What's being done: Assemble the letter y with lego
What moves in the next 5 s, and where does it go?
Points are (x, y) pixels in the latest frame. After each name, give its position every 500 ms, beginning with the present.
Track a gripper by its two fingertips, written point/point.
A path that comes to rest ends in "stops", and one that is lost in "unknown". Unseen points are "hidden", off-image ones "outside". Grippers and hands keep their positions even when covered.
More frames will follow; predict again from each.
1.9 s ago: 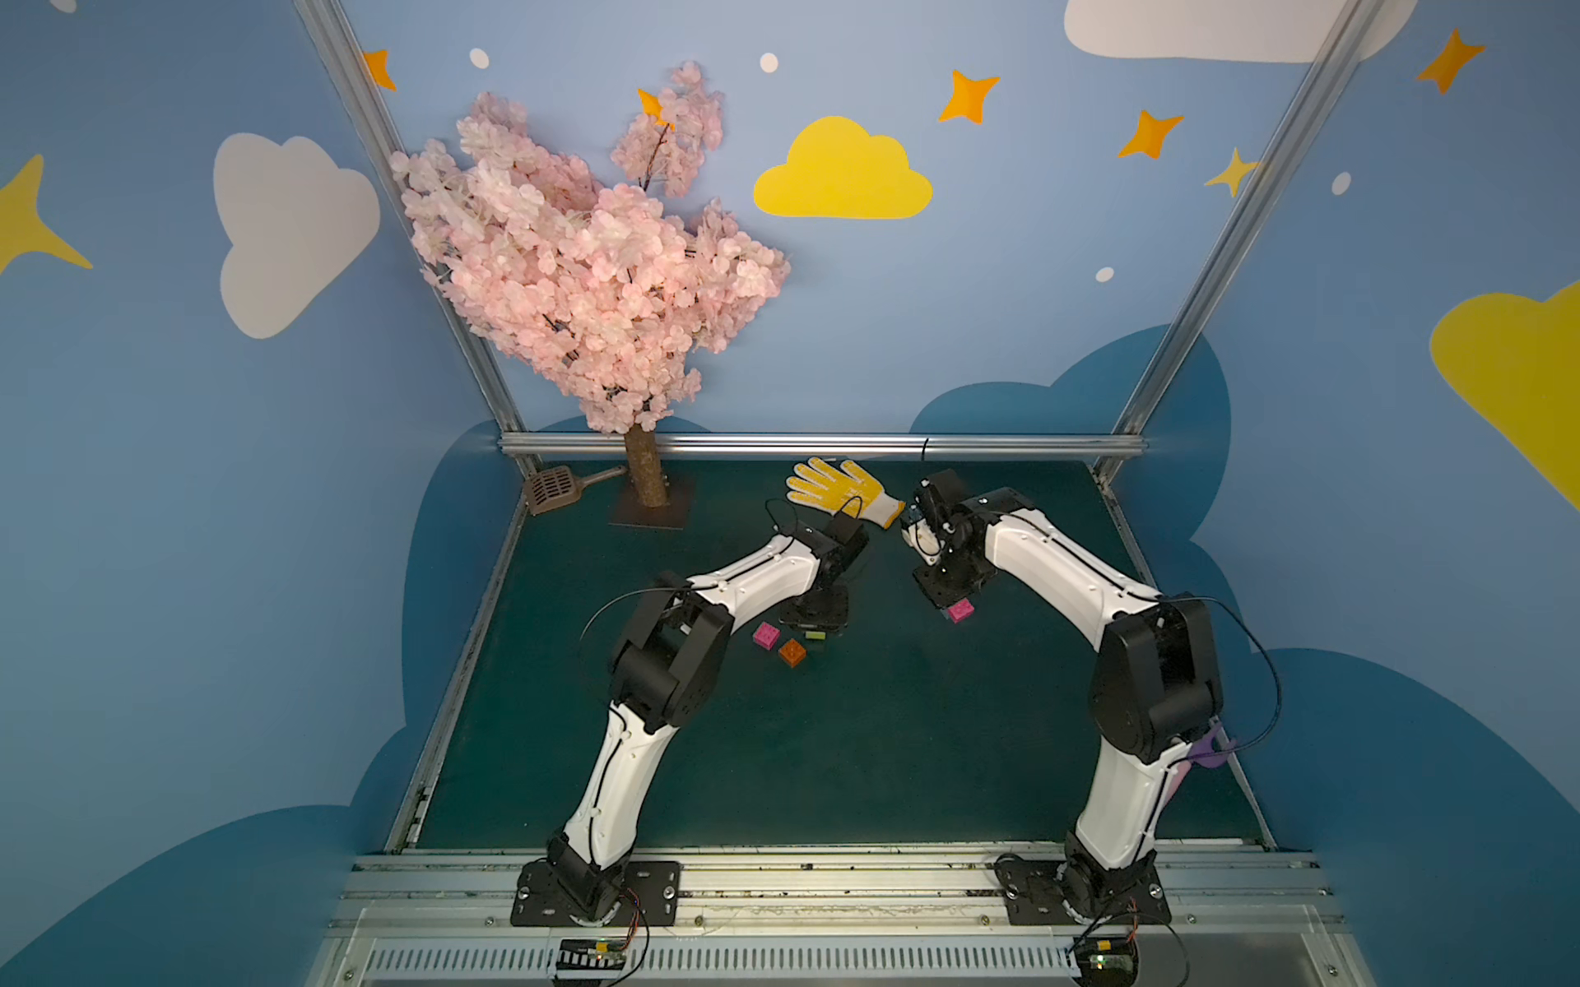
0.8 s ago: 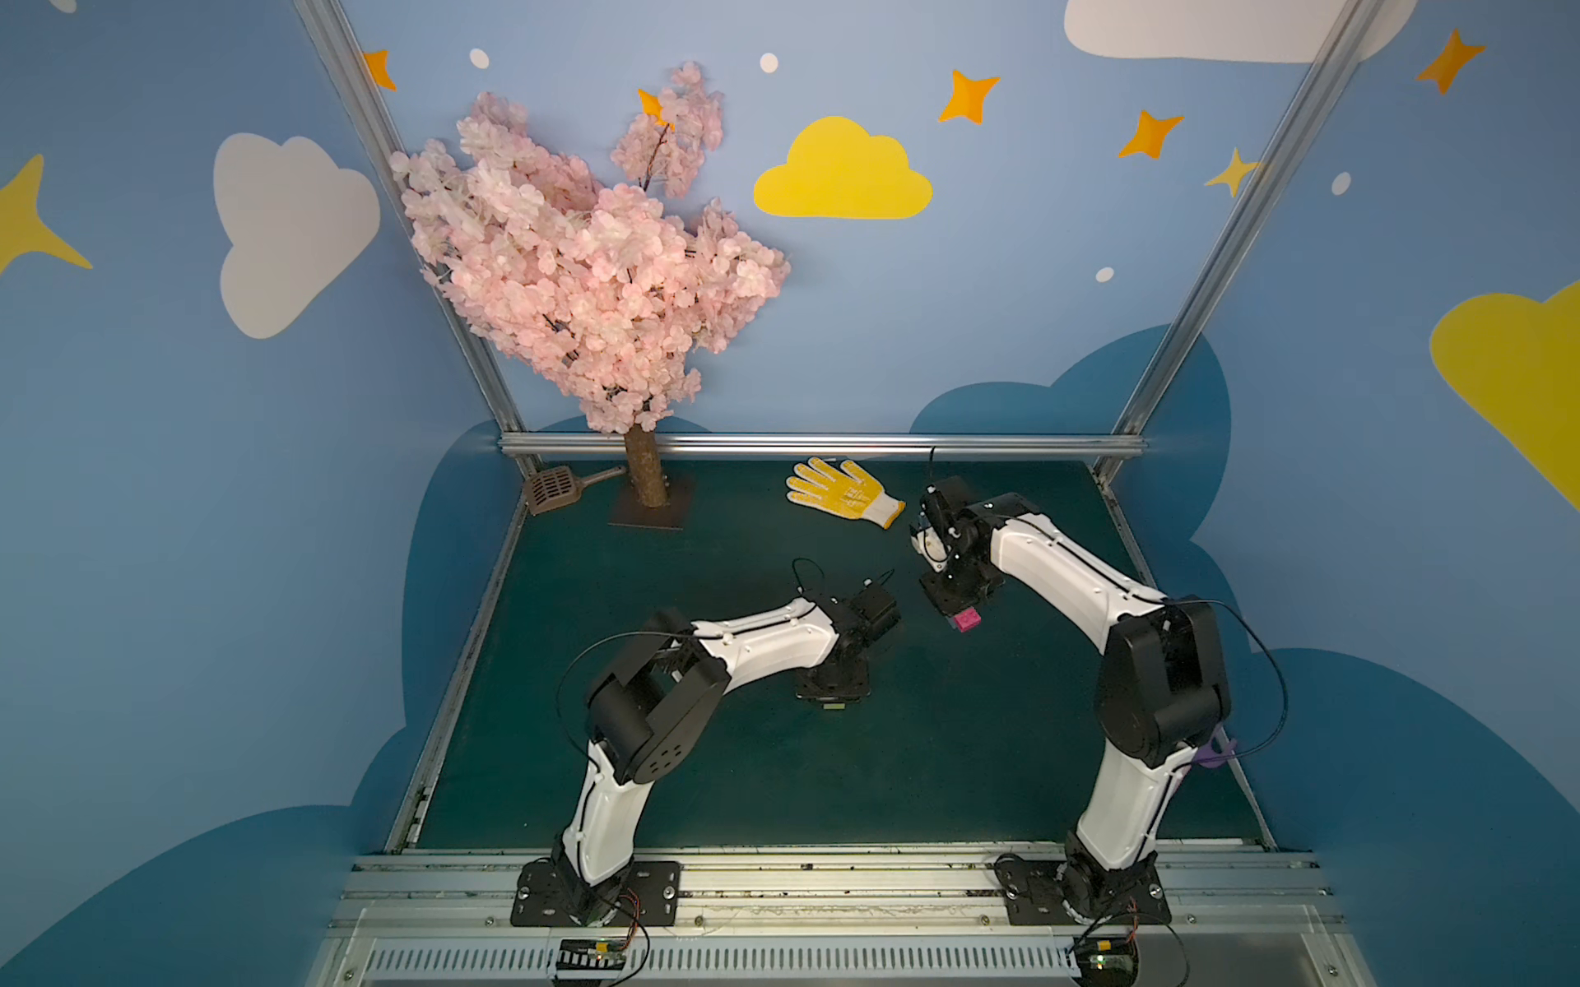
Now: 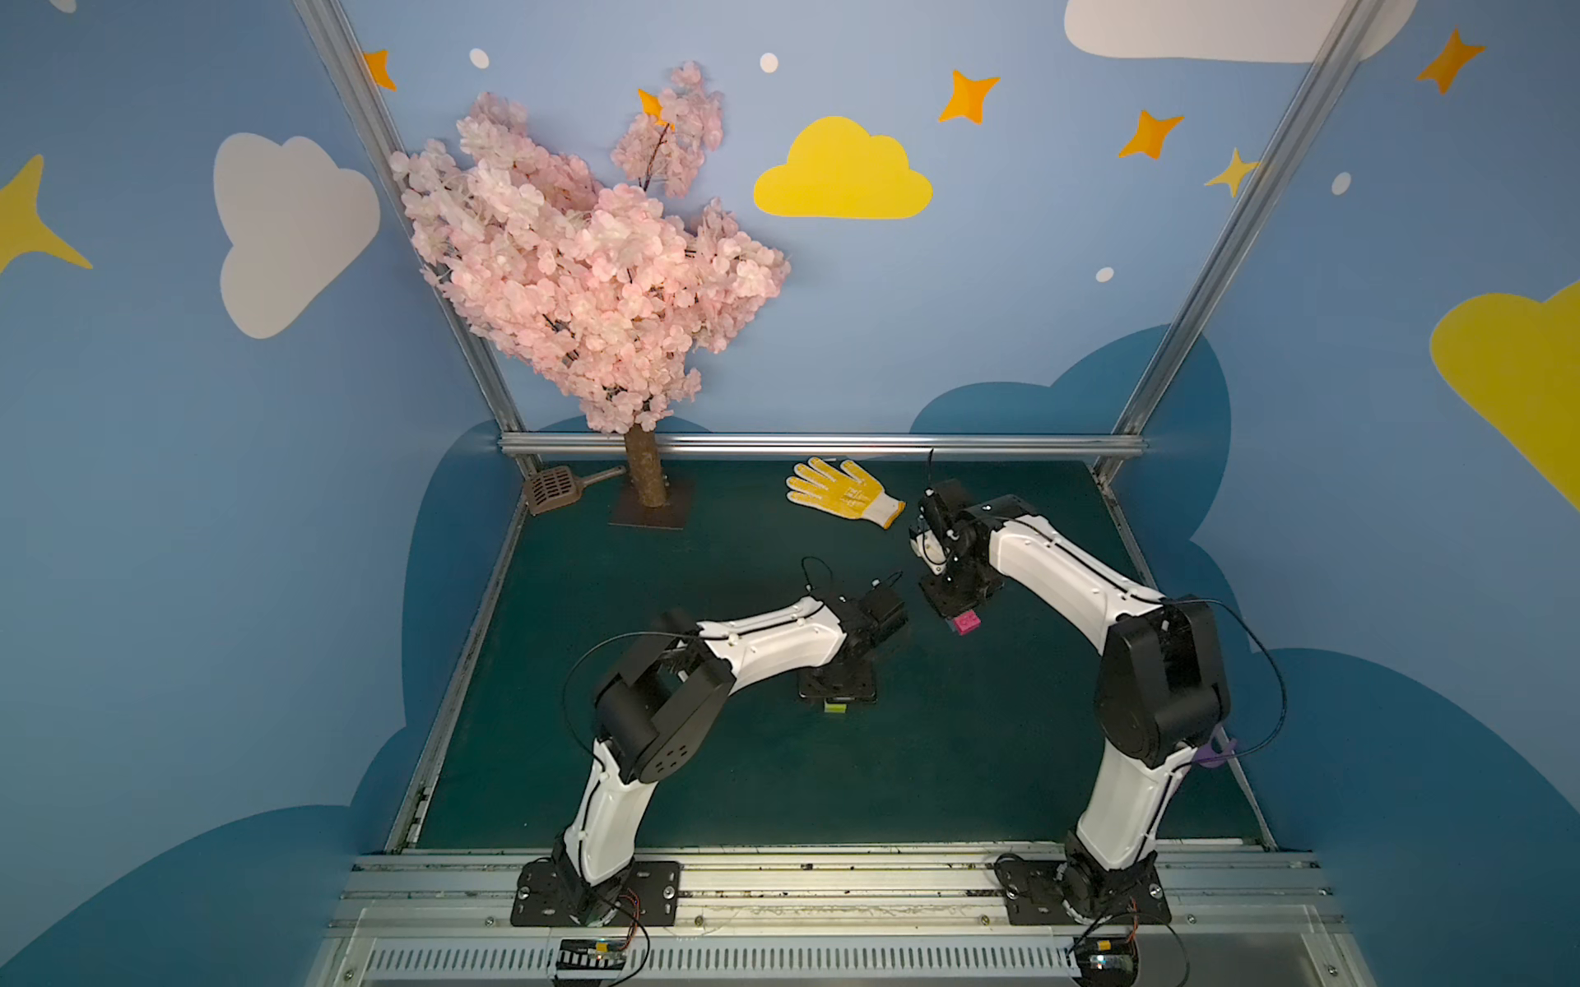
pink and blue lego assembly: (955, 609) (933, 619) (862, 649) (849, 675) (843, 686) stops
left gripper: (812, 701)/(859, 701) (738, 597)/(780, 587) (647, 602)/(694, 585) stops
right gripper: (948, 617)/(965, 602) (926, 627)/(943, 612) (862, 661)/(869, 642) (849, 688)/(853, 666) (844, 699)/(846, 677) stops

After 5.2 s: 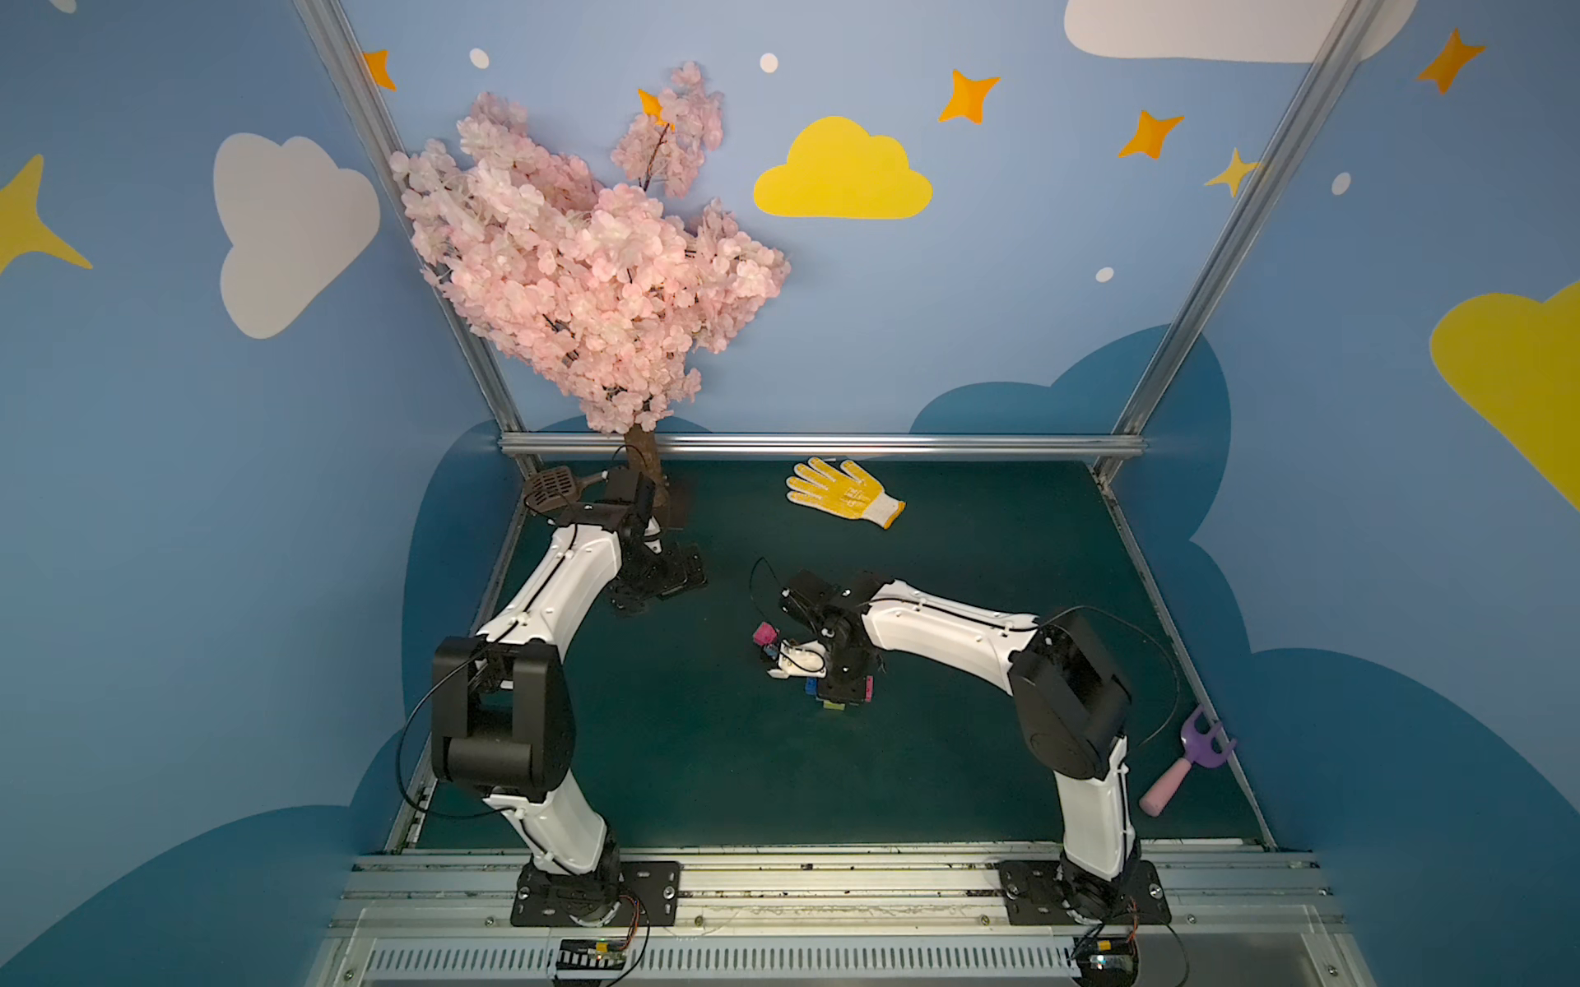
pink and blue lego assembly: (839, 688) (839, 688) (839, 688) (839, 688) (839, 688) (836, 687) (834, 687) (832, 688) (832, 688) (845, 668) (902, 601)
left gripper: (642, 605)/(691, 585) (642, 605)/(691, 585) (642, 605)/(691, 585) (642, 605)/(691, 585) (642, 605)/(691, 585) (642, 605)/(691, 585) (642, 605)/(691, 585) (642, 605)/(691, 585) (642, 605)/(691, 585) (659, 611)/(709, 595) (733, 636)/(782, 634)
right gripper: (842, 701)/(844, 679) (842, 701)/(844, 679) (842, 701)/(844, 679) (842, 701)/(844, 679) (842, 701)/(844, 679) (839, 699)/(843, 677) (836, 699)/(841, 677) (834, 701)/(839, 679) (834, 700)/(839, 678) (846, 680)/(853, 659) (894, 611)/(909, 594)

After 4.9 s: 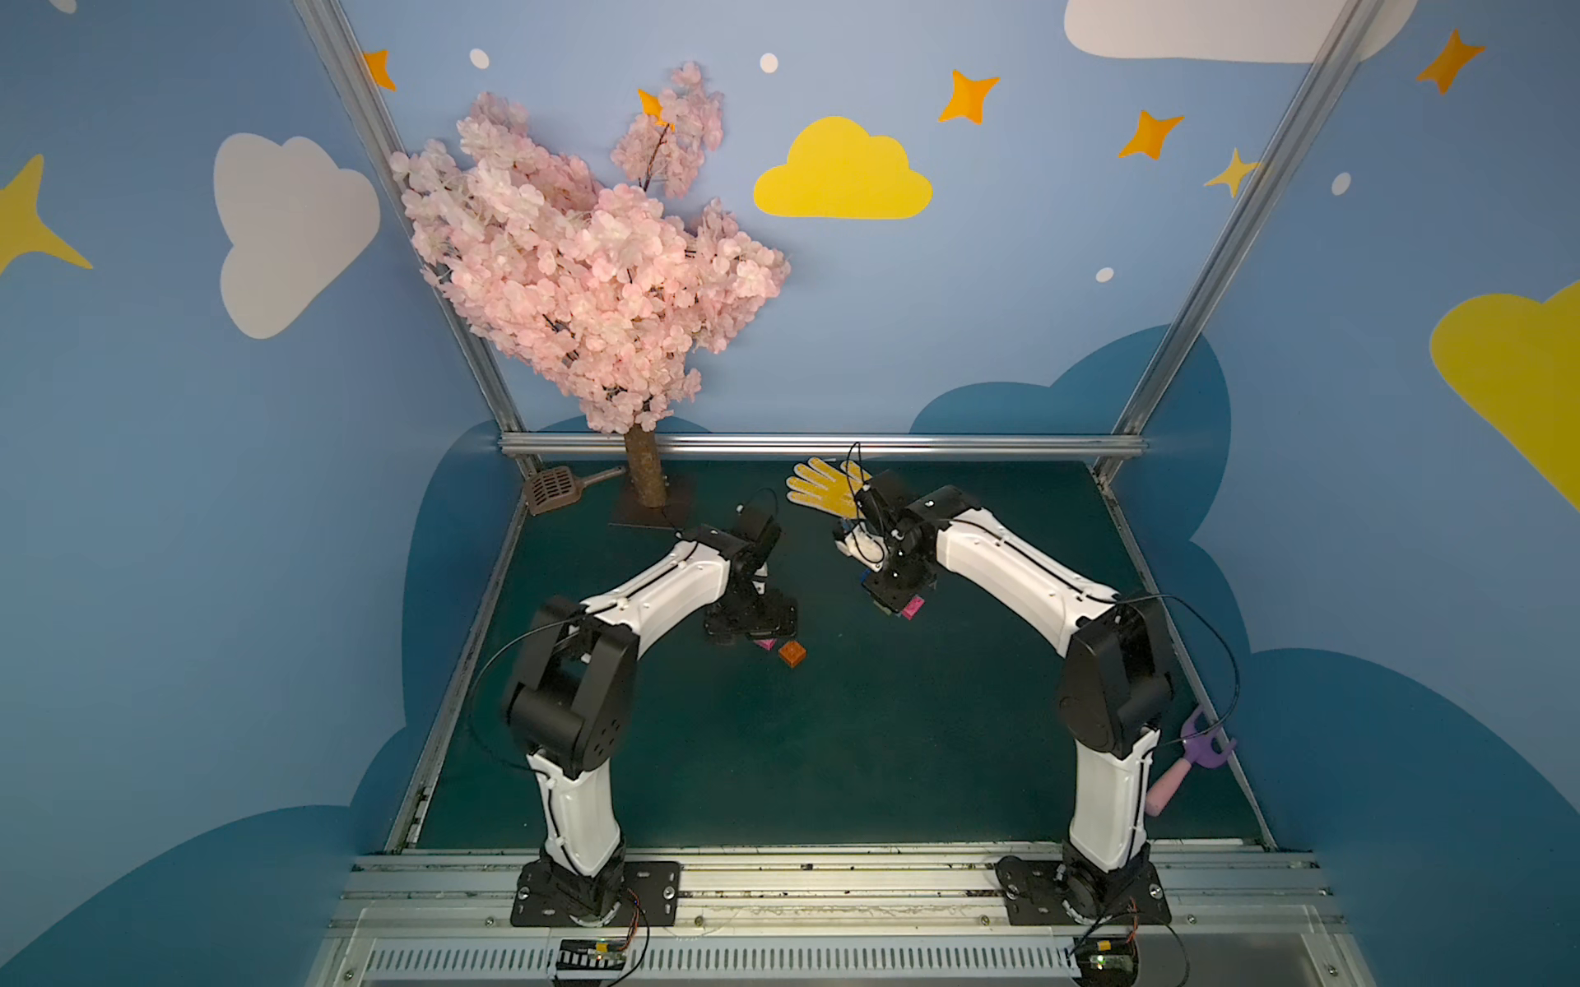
orange lego brick: (793, 651) (790, 649) (793, 649) (799, 651) (805, 654) (803, 653) (804, 664) (813, 687) stops
pink and blue lego assembly: (899, 597) (913, 617) (913, 617) (913, 617) (913, 617) (913, 617) (913, 617) (913, 617) (913, 619) (912, 629) (898, 647)
left gripper: (728, 637)/(778, 634) (753, 634)/(800, 632) (764, 636)/(808, 635) (777, 642)/(816, 642) (788, 650)/(821, 650) (789, 650)/(819, 650) (790, 662)/(820, 662) (798, 684)/(828, 684) (806, 692)/(835, 692) (799, 693)/(841, 693) (767, 668)/(812, 665)
right gripper: (891, 607)/(906, 590) (906, 627)/(921, 609) (906, 627)/(921, 609) (906, 627)/(921, 609) (906, 627)/(921, 609) (906, 627)/(921, 609) (906, 627)/(921, 609) (906, 627)/(921, 610) (906, 629)/(921, 612) (904, 637)/(919, 620) (890, 656)/(905, 638)

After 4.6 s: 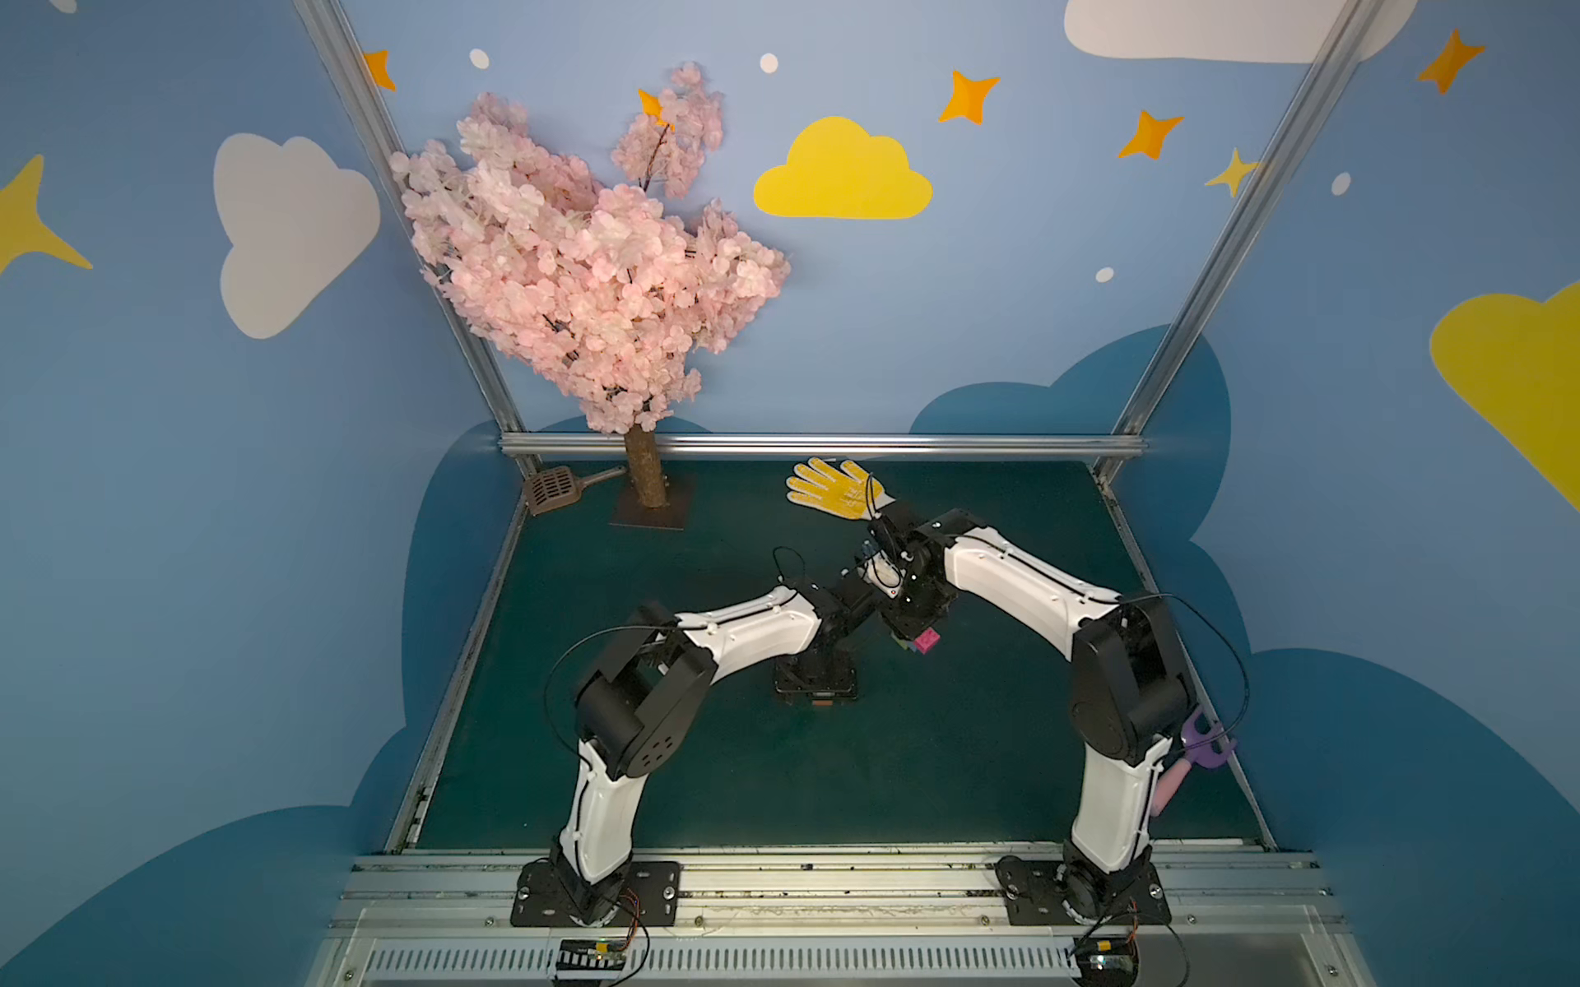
pink and blue lego assembly: (911, 632) (895, 651) (881, 666) (881, 666) (881, 666) (880, 665) (879, 664) (872, 668) (859, 675) (847, 682) (840, 682)
left gripper: (797, 693)/(842, 693) (759, 662)/(805, 658) (728, 638)/(775, 630) (726, 644)/(773, 635) (726, 644)/(773, 637) (726, 645)/(773, 638) (726, 646)/(773, 639) (713, 639)/(761, 630) (691, 627)/(740, 614) (668, 614)/(720, 598) (663, 612)/(715, 595)
right gripper: (904, 639)/(918, 622) (887, 660)/(902, 642) (874, 676)/(889, 659) (874, 677)/(889, 659) (874, 679)/(889, 659) (872, 677)/(887, 657) (872, 676)/(886, 656) (866, 681)/(878, 661) (857, 689)/(865, 668) (848, 697)/(852, 675) (842, 697)/(845, 675)

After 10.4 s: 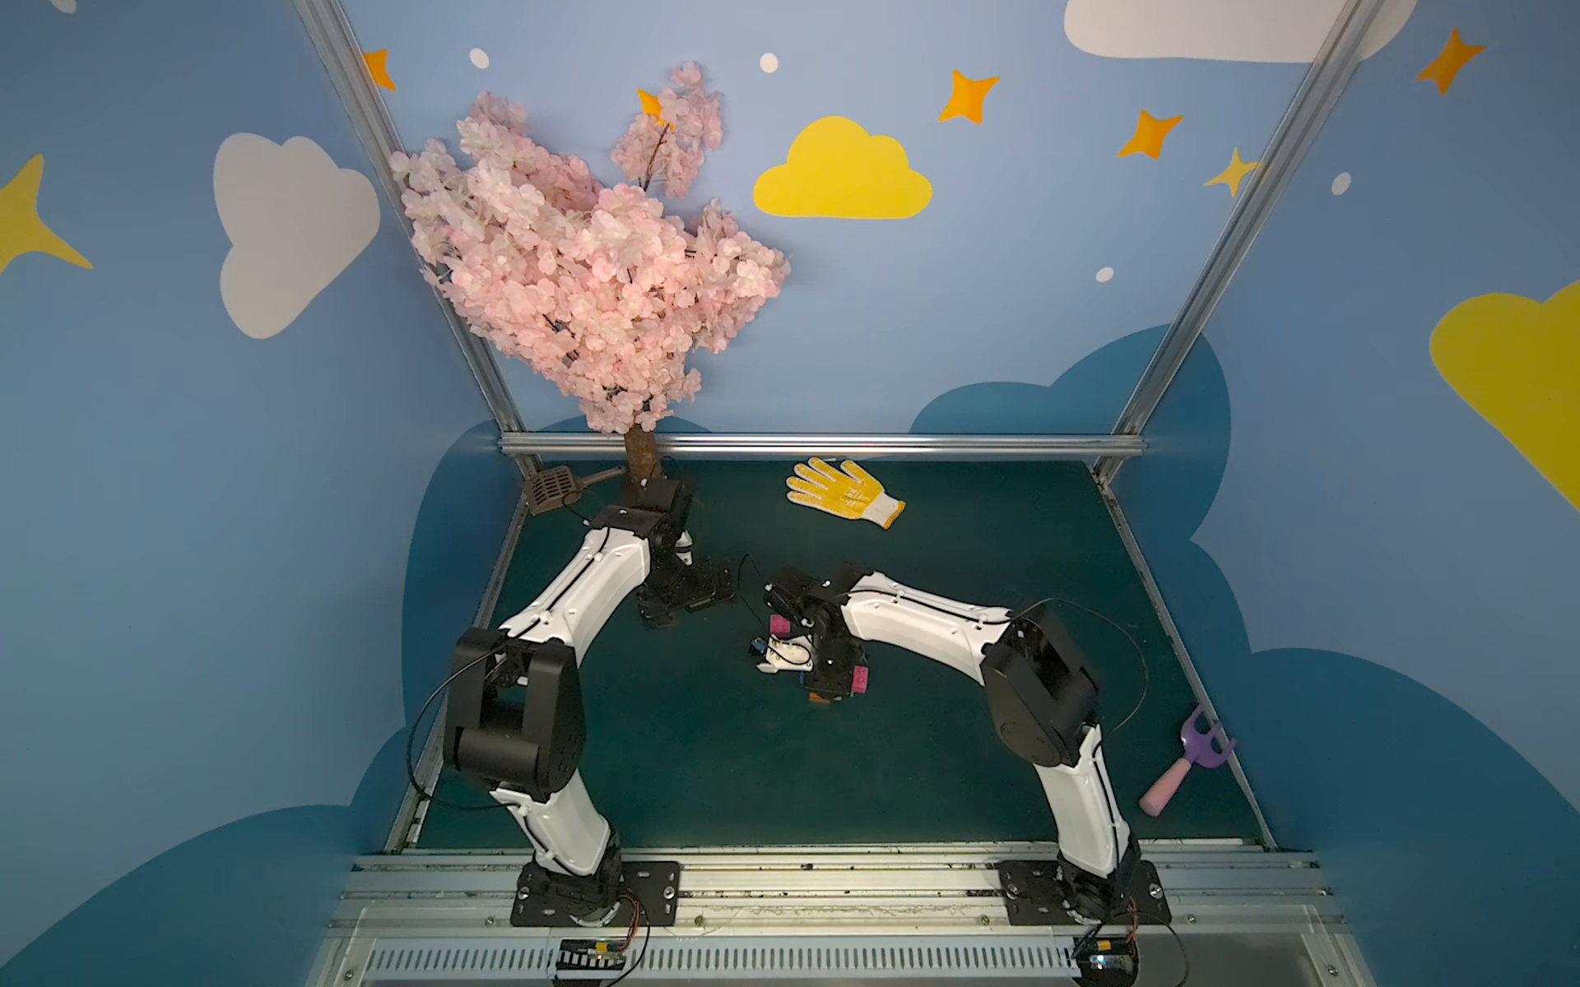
pink and blue lego assembly: (834, 676) (834, 676) (835, 674) (837, 669) (836, 668) (834, 666) (834, 666) (832, 666) (833, 665) (847, 651) (906, 605)
left gripper: (664, 614)/(716, 597) (664, 614)/(716, 597) (664, 614)/(716, 597) (664, 614)/(716, 597) (664, 614)/(716, 597) (664, 614)/(716, 597) (664, 614)/(716, 597) (664, 614)/(716, 597) (664, 615)/(716, 598) (671, 620)/(723, 604) (714, 622)/(763, 614)
right gripper: (832, 691)/(837, 669) (832, 691)/(837, 669) (833, 689)/(838, 667) (834, 683)/(839, 661) (833, 683)/(839, 661) (829, 681)/(837, 659) (829, 681)/(836, 659) (827, 681)/(834, 659) (827, 680)/(835, 658) (839, 665)/(849, 644) (896, 614)/(911, 597)

